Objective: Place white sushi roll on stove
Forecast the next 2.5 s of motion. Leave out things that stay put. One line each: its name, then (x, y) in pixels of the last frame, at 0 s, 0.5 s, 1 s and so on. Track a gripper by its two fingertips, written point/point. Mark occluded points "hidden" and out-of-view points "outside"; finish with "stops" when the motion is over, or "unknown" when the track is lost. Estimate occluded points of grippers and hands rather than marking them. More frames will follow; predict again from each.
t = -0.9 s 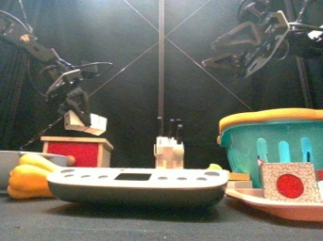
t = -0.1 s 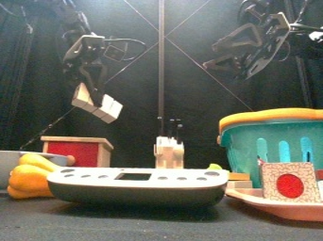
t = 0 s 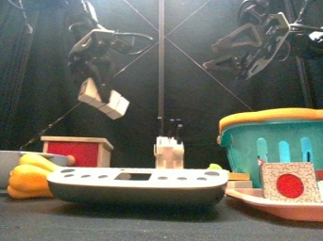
white sushi roll: (103, 99) (121, 109) (134, 133) (134, 142) (135, 146) (147, 153)
left gripper: (106, 103)/(98, 102) (131, 115)/(114, 115) (150, 143)/(124, 144) (153, 152)/(125, 152) (156, 160)/(125, 159) (174, 157)/(133, 158)
right gripper: (212, 47)/(203, 65) (216, 57)/(210, 76) (224, 63)/(217, 84) (225, 62)/(218, 83) (226, 61)/(219, 82) (227, 57)/(219, 79)

